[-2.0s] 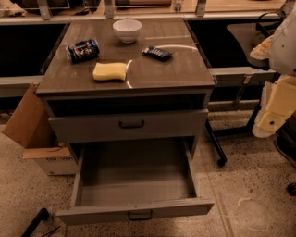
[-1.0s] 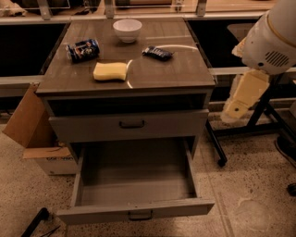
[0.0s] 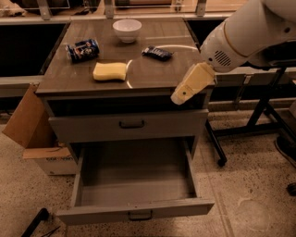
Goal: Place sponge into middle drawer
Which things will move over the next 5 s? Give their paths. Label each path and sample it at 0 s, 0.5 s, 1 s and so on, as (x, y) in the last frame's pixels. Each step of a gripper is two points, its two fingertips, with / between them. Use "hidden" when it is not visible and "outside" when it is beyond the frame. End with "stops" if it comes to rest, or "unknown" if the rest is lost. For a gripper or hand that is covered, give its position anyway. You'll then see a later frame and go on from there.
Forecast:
robot gripper: (175, 101)/(178, 91) (157, 95)/(160, 84) (136, 90)/(141, 80) (123, 90)/(127, 78) (120, 92)/(124, 80) (116, 89)/(121, 76) (110, 87)/(115, 74) (104, 86)/(109, 72) (102, 85)/(108, 71) (101, 84)/(108, 69) (100, 83)/(106, 68)

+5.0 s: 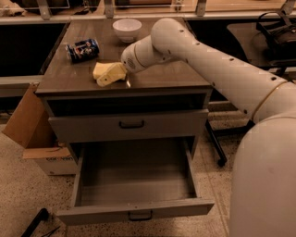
yellow sponge: (110, 72) (109, 71) (107, 70) (105, 75) (107, 84) (111, 96) (114, 107) (114, 123) (114, 128) (115, 137) (118, 150)
robot gripper: (100, 83)/(106, 68) (101, 82)/(107, 68) (105, 78)/(108, 68) (103, 83)/(107, 72) (105, 93)/(109, 81) (109, 104)/(113, 93) (113, 116)/(116, 104) (113, 132)/(116, 119) (113, 137)/(116, 124) (114, 146)/(117, 134) (117, 159)/(120, 147)

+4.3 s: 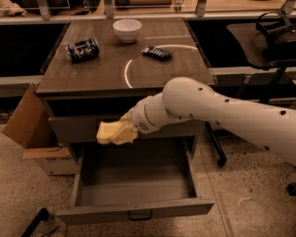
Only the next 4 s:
yellow sponge: (115, 132) (117, 146) (119, 159) (120, 168) (122, 170) (123, 172) (124, 174) (125, 173) (126, 171)
robot gripper: (113, 141)/(117, 129) (116, 155)/(119, 143) (118, 168)/(121, 156) (120, 177)/(122, 165) (120, 178)/(123, 166) (122, 180)/(125, 168) (123, 181)/(125, 170) (123, 181)/(126, 169) (125, 180)/(127, 167)

